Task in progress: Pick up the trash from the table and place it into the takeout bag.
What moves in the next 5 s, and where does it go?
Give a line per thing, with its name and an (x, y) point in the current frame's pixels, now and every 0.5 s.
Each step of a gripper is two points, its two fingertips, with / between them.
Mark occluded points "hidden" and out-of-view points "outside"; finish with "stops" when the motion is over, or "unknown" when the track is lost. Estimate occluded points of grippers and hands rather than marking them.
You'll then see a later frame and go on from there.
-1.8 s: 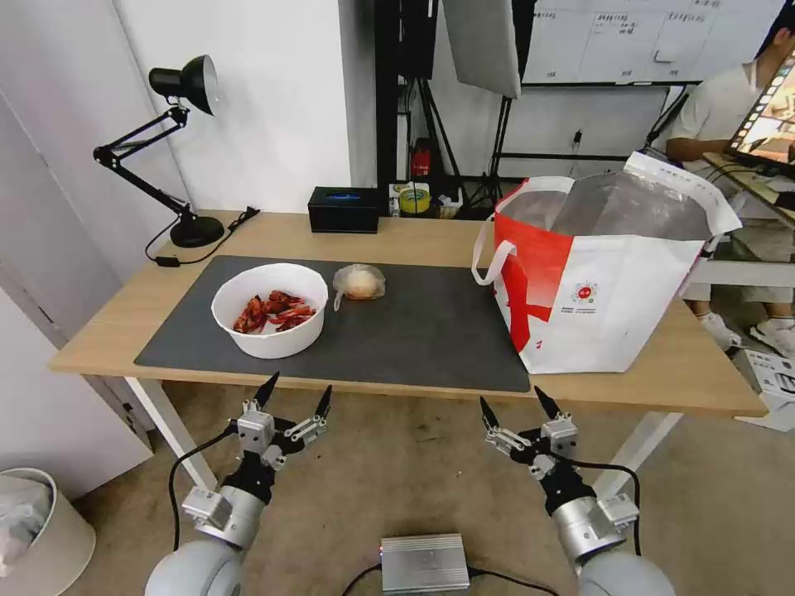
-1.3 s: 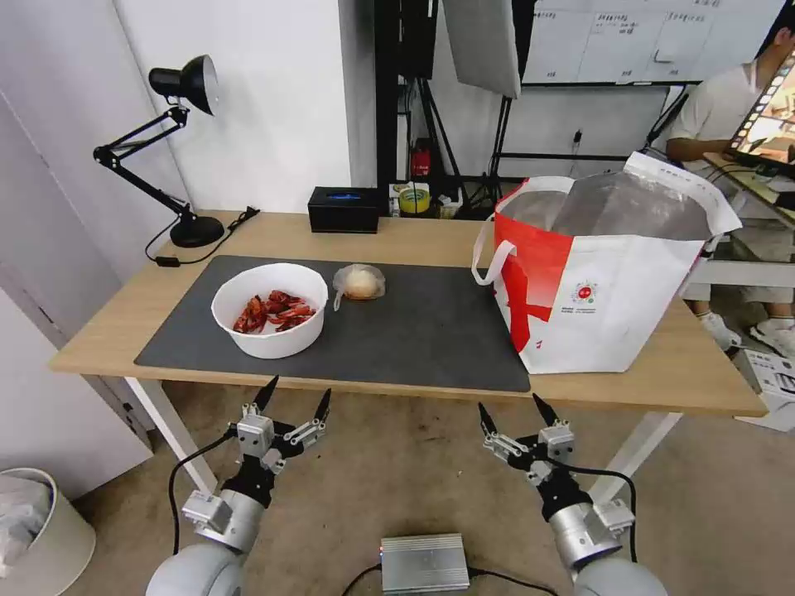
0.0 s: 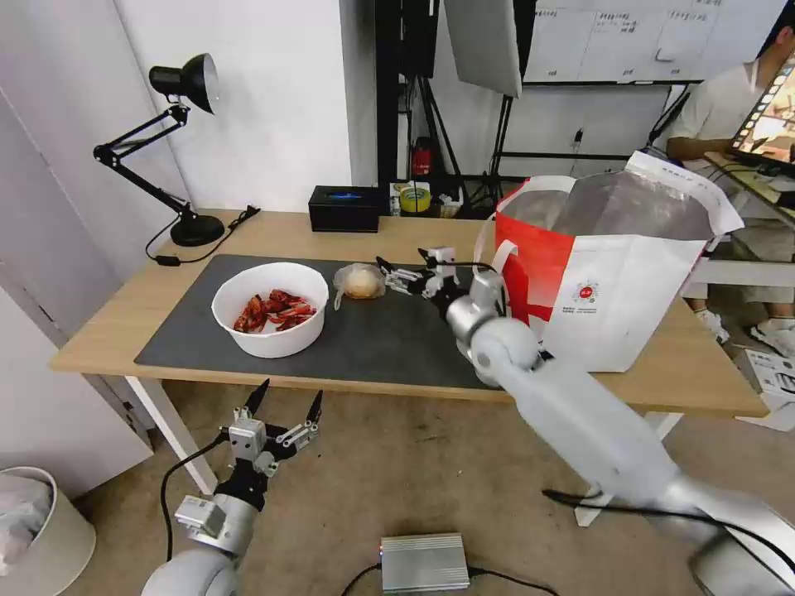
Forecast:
food scrap in clear plastic bag: (359, 282) (359, 282) (359, 282) (360, 282) (365, 281) (371, 281) (379, 281) (445, 283) (543, 191) hidden hidden
robot's right gripper: (420, 252)/(378, 260) (400, 248)/(363, 256) (382, 260)/(347, 270) (373, 266)/(338, 279) (371, 272)/(338, 286) (368, 280)/(354, 285) (380, 278)/(377, 279) (448, 277)/(445, 278) (541, 191)/(537, 192) (610, 167)/(607, 167) (622, 197)/(619, 197)

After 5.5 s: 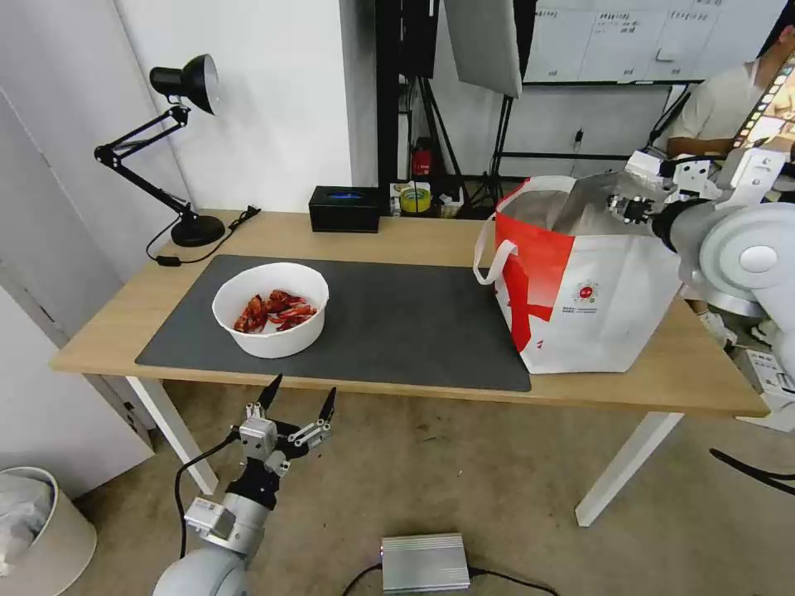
robot's left gripper: (279, 378)/(335, 391) (279, 378)/(335, 391) (270, 376)/(327, 388) (266, 377)/(323, 387) (264, 376)/(320, 386) (222, 354)/(279, 356) (164, 305)/(219, 298) (169, 285)/(219, 281) (203, 300)/(247, 299) (209, 307)/(252, 305) (222, 306)/(251, 306)
robot's right gripper: (644, 204)/(611, 198) (641, 186)/(582, 175) (556, 206)/(500, 215) (550, 344)/(491, 354) (553, 382)/(493, 388) stops

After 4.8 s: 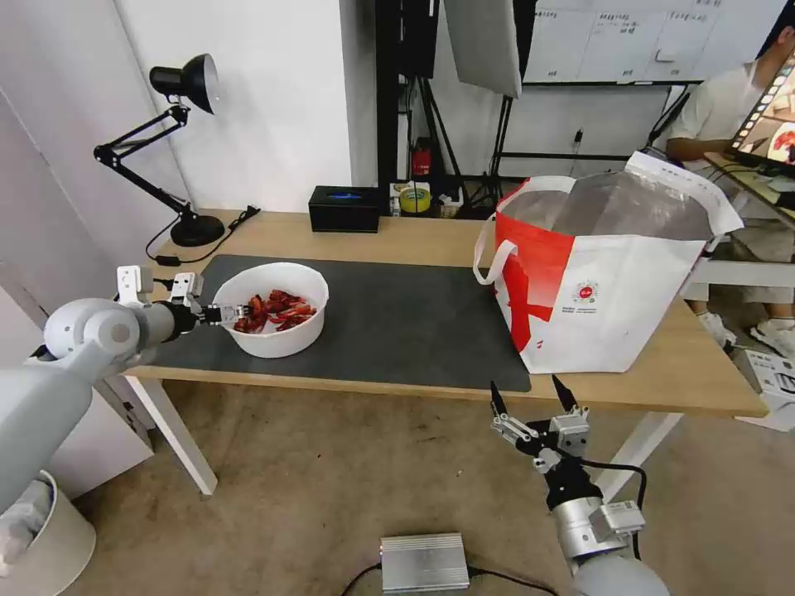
white bowl of crayfish shells: (270, 309) (272, 309) (267, 320) (303, 269) (364, 226) (421, 181) (488, 153) (549, 143) (588, 165) (584, 183) (586, 194)
robot's left gripper: (214, 308)/(252, 306) (229, 306)/(243, 306) (229, 302)/(229, 302) (261, 238)/(261, 238) (320, 195)/(320, 195) (371, 153)/(371, 153) (434, 94)/(435, 94) (492, 103)/(492, 103) (532, 142)/(533, 142) (522, 147)/(522, 147) (529, 160)/(529, 160)

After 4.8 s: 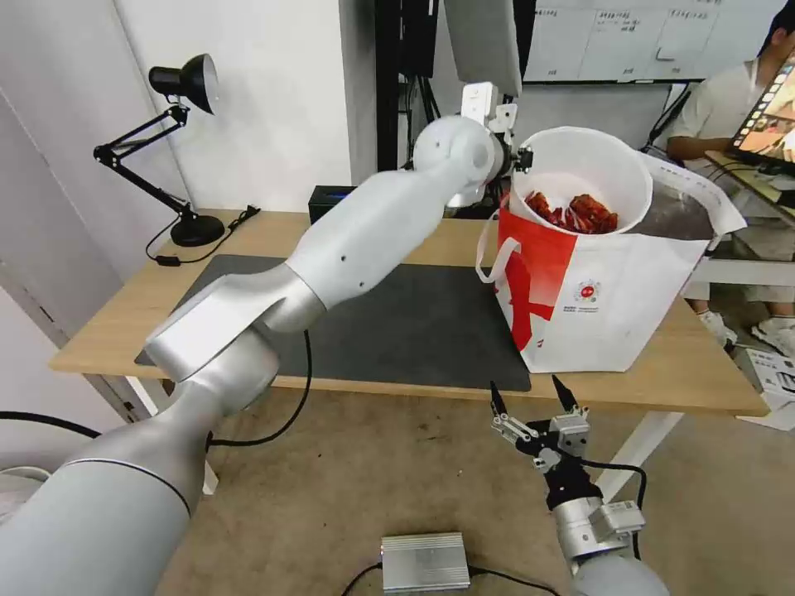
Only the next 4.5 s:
white bowl of crayfish shells: (581, 189) (593, 202) (594, 236) (567, 265) stops
robot's left gripper: (525, 158)/(526, 158) (539, 169)/(539, 169) (543, 196)/(553, 198) (523, 177)/(564, 182) (399, 172)/(451, 174) (258, 261)/(305, 267) (204, 299)/(257, 301) (182, 367)/(235, 367) (182, 383)/(234, 382) (182, 382)/(235, 382)

